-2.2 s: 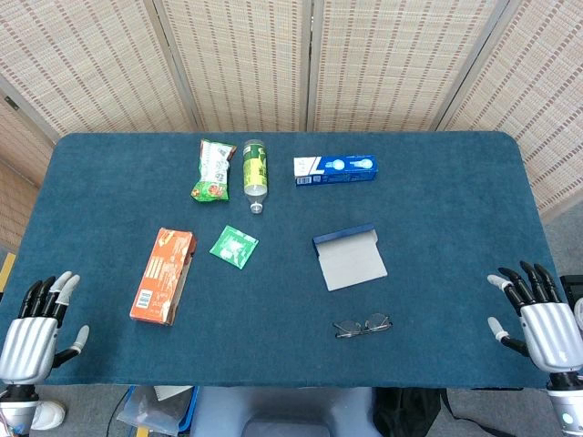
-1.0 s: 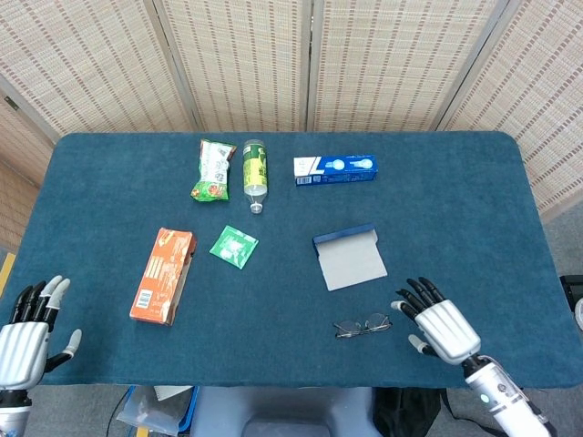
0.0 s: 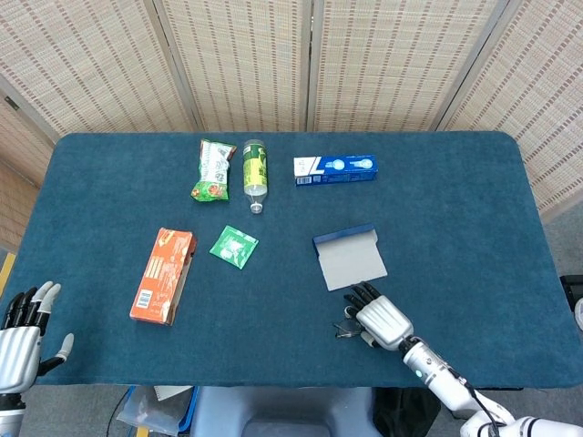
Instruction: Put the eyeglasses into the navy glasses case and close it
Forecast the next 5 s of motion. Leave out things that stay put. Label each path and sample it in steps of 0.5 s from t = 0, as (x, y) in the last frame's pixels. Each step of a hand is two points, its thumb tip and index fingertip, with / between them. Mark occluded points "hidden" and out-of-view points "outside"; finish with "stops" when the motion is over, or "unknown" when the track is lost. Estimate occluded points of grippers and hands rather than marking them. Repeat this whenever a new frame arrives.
thin-framed eyeglasses: (363, 326) (363, 326) (366, 315) (373, 274) (360, 261) (357, 265) (355, 262) (348, 248) (344, 245) (344, 242) (342, 240)
left robot hand: (70, 336)/(59, 286) (69, 336)/(57, 286) (70, 336)/(60, 286) (71, 336)/(60, 286) (69, 338)/(58, 288) (68, 339)/(57, 289) (65, 340)/(53, 291) (57, 343)/(44, 294) (58, 343)/(44, 294) (58, 344)/(44, 295) (54, 346)/(40, 296)
right robot hand: (363, 335)/(348, 314) (359, 332)/(347, 315) (361, 318)/(353, 304) (370, 279)/(362, 263) (363, 269)/(351, 243) (363, 270)/(339, 222) (360, 269)/(334, 222) (348, 257)/(323, 211) (349, 256)/(323, 209) (359, 252)/(336, 203) (355, 250)/(331, 201)

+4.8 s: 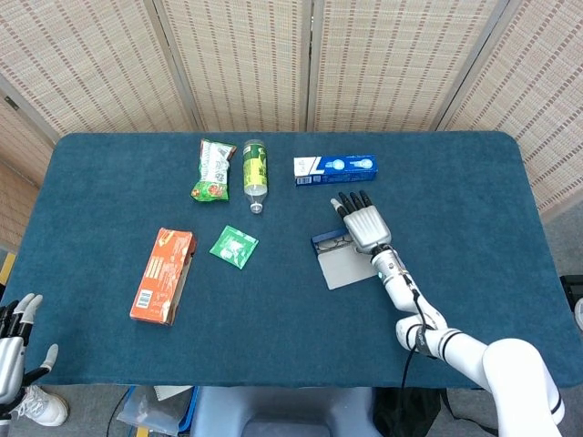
thin-framed eyeglasses: (343, 240) (341, 239) (341, 239) (341, 239) (341, 239) (337, 237) (334, 235) (334, 235) (334, 235) (344, 249) (357, 268)
navy glasses case: (349, 255) (347, 254) (347, 254) (347, 254) (347, 254) (343, 251) (340, 246) (339, 243) (339, 242) (347, 255) (361, 270)
right robot hand: (356, 249)/(332, 200) (354, 251)/(329, 203) (370, 265)/(347, 219) (379, 274)/(355, 231) (378, 276)/(354, 234) (373, 271)/(350, 231) (367, 265)/(344, 225) (357, 262)/(347, 241) (357, 260)/(349, 242) (367, 271)/(360, 253) (384, 280)/(377, 263)

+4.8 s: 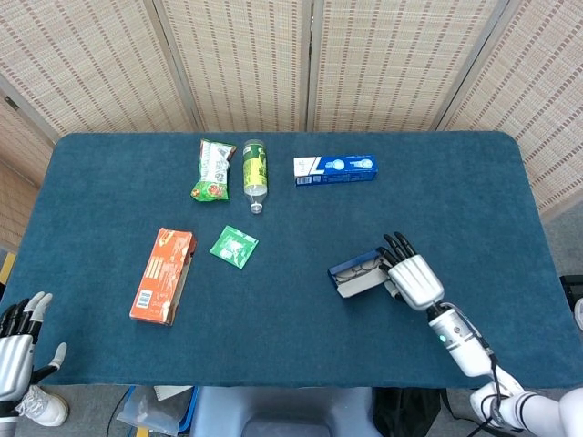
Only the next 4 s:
navy glasses case: (363, 271) (357, 268) (353, 264) stops
left robot hand: (64, 344)/(50, 295) (61, 347)/(48, 297) (59, 350)/(46, 300) (58, 352)/(46, 302) (60, 352)/(48, 302) (59, 353)/(46, 303) (60, 351)/(48, 301) (70, 341)/(59, 291) (79, 331)/(69, 281)
right robot hand: (387, 284)/(381, 267) (377, 271)/(370, 255) (367, 260)/(357, 242) (359, 256)/(342, 228) (360, 263)/(337, 225) (362, 272)/(343, 239) (361, 272)/(346, 244) (404, 275)/(393, 233) (446, 278)/(440, 222)

